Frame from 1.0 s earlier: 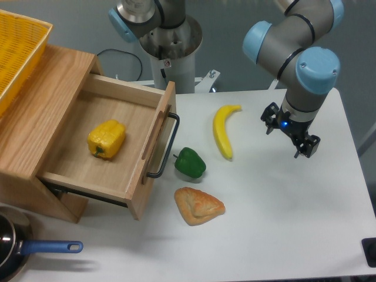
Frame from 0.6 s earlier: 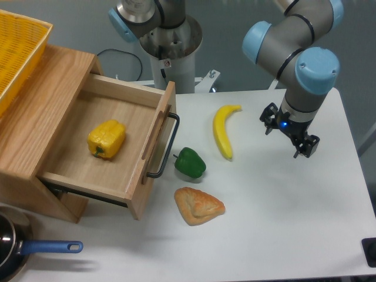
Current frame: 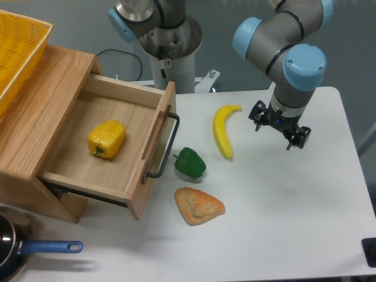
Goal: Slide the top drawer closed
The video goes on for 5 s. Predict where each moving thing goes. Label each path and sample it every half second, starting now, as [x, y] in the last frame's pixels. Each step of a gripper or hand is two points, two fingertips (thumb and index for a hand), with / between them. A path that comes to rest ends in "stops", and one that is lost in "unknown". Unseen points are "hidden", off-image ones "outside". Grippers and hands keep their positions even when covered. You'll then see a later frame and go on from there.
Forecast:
wooden top drawer with black handle: [113, 145] [113, 145] [113, 145] [113, 145] [112, 144] [110, 144] [100, 141] [86, 137] [66, 133] [51, 129] [44, 126]
yellow bell pepper: [106, 139] [106, 139] [106, 139] [106, 139] [106, 139] [104, 138] [95, 136] [82, 132] [67, 129] hidden hidden
gripper: [288, 145]/[260, 128] [273, 146]/[255, 139] [249, 141]/[243, 139] [217, 142]/[212, 141] [189, 146]/[184, 145] [177, 144]/[172, 142] [169, 144]/[165, 142] [152, 144]/[148, 142] [129, 143]/[124, 141] [115, 141]/[110, 139] [106, 140]/[102, 138]

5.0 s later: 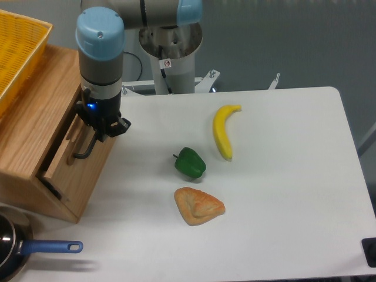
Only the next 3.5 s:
wooden top drawer with black handle: [44, 126] [35, 124] [33, 123] [33, 123] [33, 123] [33, 123] [42, 126] [73, 135]
human hand: outside outside outside outside outside outside [106, 164]/[92, 155] [139, 176]/[125, 162]
gripper: [106, 140]/[102, 138] [96, 137]/[92, 134] [94, 135]/[89, 133] [128, 142]/[119, 139] [216, 137]/[197, 132] [293, 115]/[257, 104] [317, 112]/[284, 98] [338, 126]/[310, 108]

